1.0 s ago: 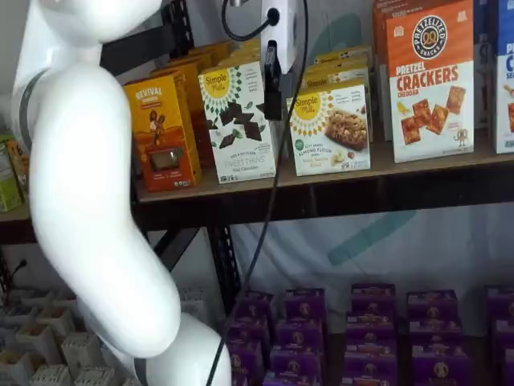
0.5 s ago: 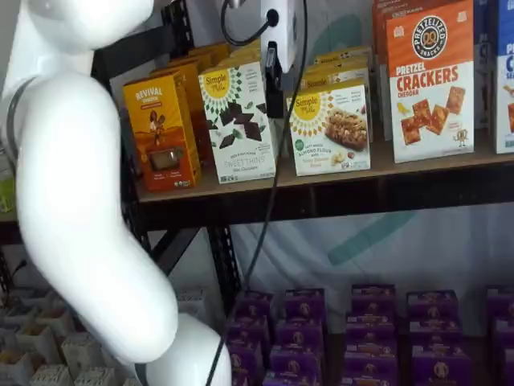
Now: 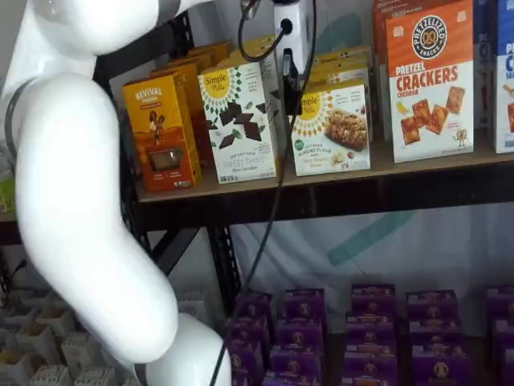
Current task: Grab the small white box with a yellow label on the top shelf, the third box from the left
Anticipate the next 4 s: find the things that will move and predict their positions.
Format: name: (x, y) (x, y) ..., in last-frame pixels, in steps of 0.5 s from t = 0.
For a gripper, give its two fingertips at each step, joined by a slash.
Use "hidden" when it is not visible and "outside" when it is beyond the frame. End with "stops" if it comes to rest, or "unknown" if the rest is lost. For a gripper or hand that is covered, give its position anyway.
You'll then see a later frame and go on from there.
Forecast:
small white box with yellow label: (329, 129) (329, 129) (329, 129) (329, 129) (329, 129) (328, 129) (328, 129) (321, 131) (306, 143)
gripper: (295, 113)/(302, 81) (307, 121)/(313, 93) (309, 128)/(315, 105) (312, 127)/(317, 107) (313, 127)/(317, 111) (314, 126)/(317, 113) (314, 124)/(316, 114) (306, 124)/(310, 115) (288, 133)/(293, 125)

